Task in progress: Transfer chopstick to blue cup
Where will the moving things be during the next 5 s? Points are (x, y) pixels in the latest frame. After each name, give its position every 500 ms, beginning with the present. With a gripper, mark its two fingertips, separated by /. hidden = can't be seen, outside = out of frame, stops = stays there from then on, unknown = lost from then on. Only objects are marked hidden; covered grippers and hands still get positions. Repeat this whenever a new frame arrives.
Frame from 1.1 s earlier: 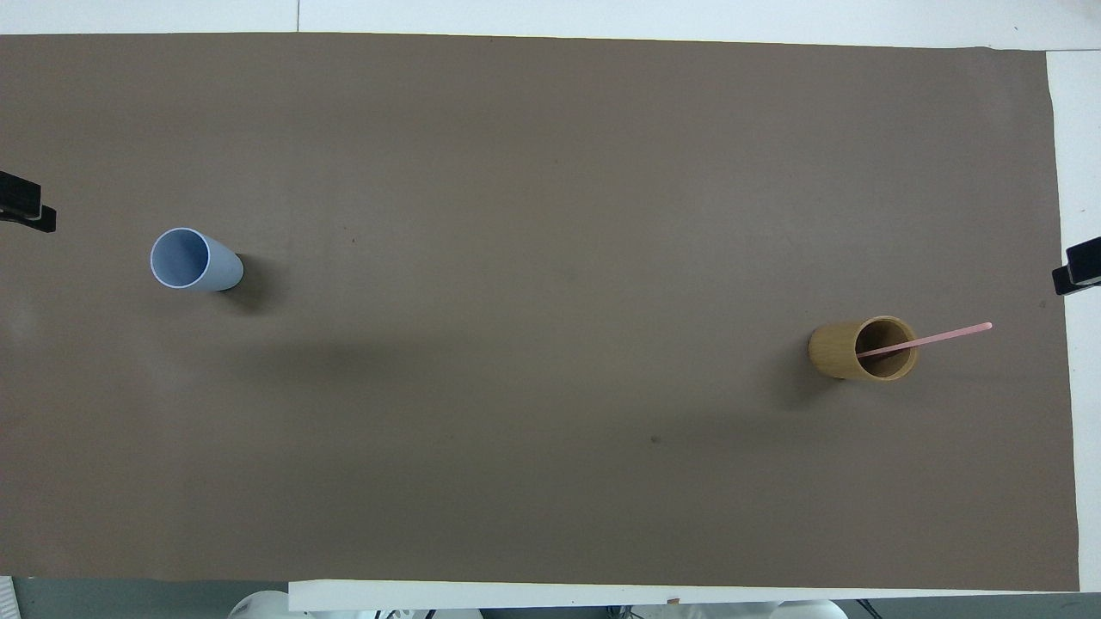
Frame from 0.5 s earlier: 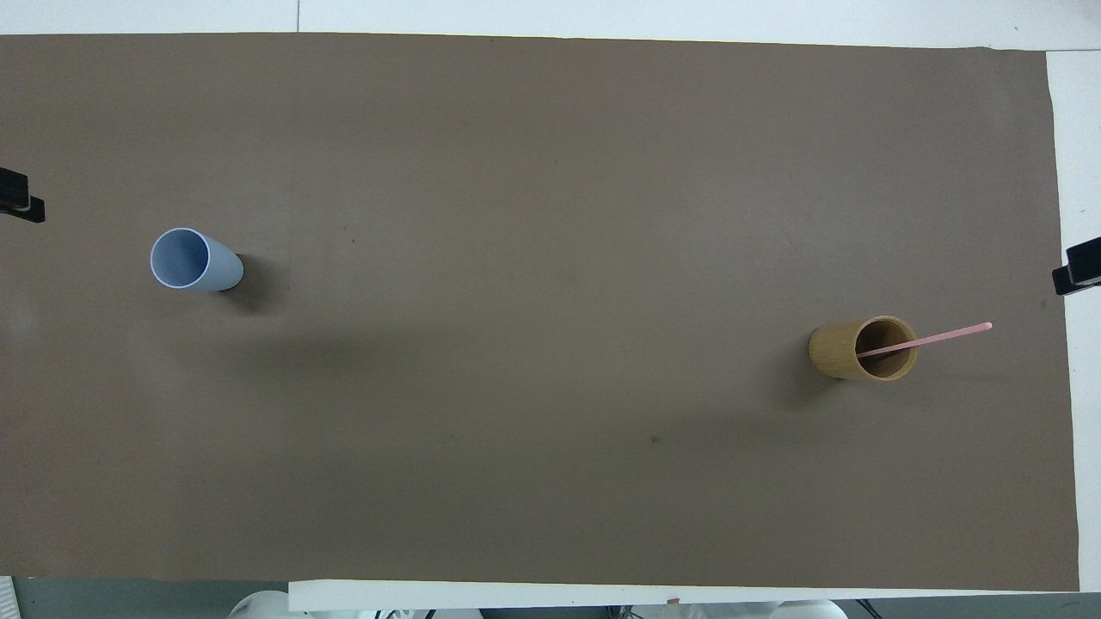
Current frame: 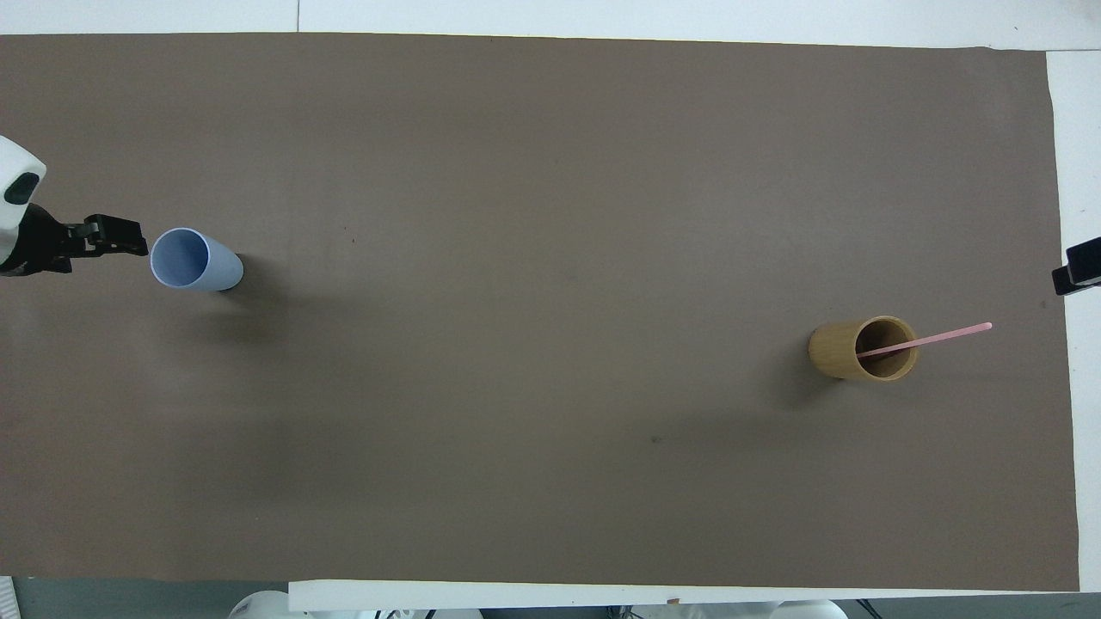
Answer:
blue cup: (196, 260) (199, 259) (248, 258) (382, 273) (446, 300) stops
robot's left gripper: (134, 246)/(62, 263) (172, 264)/(132, 275) (186, 259)/(183, 259) (361, 275)/(358, 275) (432, 303)/(413, 306) (351, 237)/(279, 259) (44, 238)/outside outside (31, 210)/outside stops
robot's right gripper: outside/(1063, 282) outside/(1063, 283) outside/(1061, 284) outside/(1061, 285) outside/(1033, 290) (1065, 290)/(1029, 314) (992, 309)/(968, 329) (968, 307)/(947, 327) (959, 317)/(942, 333) (947, 327)/(943, 331) (954, 325)/(951, 328)

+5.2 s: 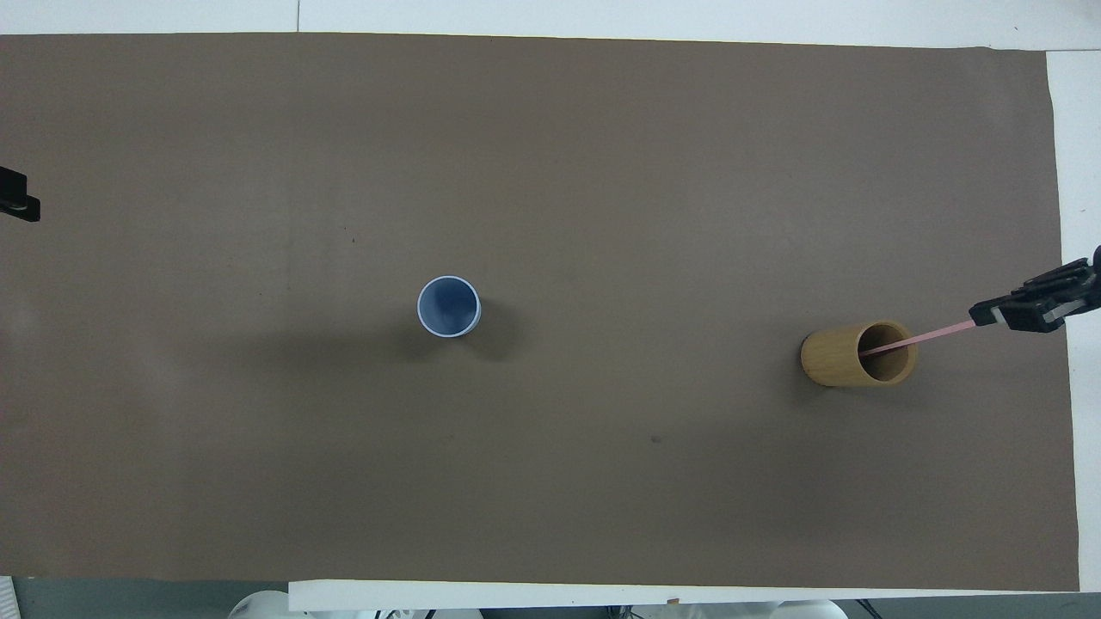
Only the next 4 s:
pink chopstick: (929, 335) (948, 311) (724, 291) (527, 287) (462, 295) (473, 307) (478, 314) stops
robot's right gripper: (975, 313)/(972, 316) (1019, 285)/(1012, 288) (765, 267)/(756, 268) (495, 267)/(486, 265) (483, 274)/(474, 273) (498, 293)/(466, 289) (676, 208)/(586, 197) (1077, 225)/(969, 225) outside/(1067, 285)

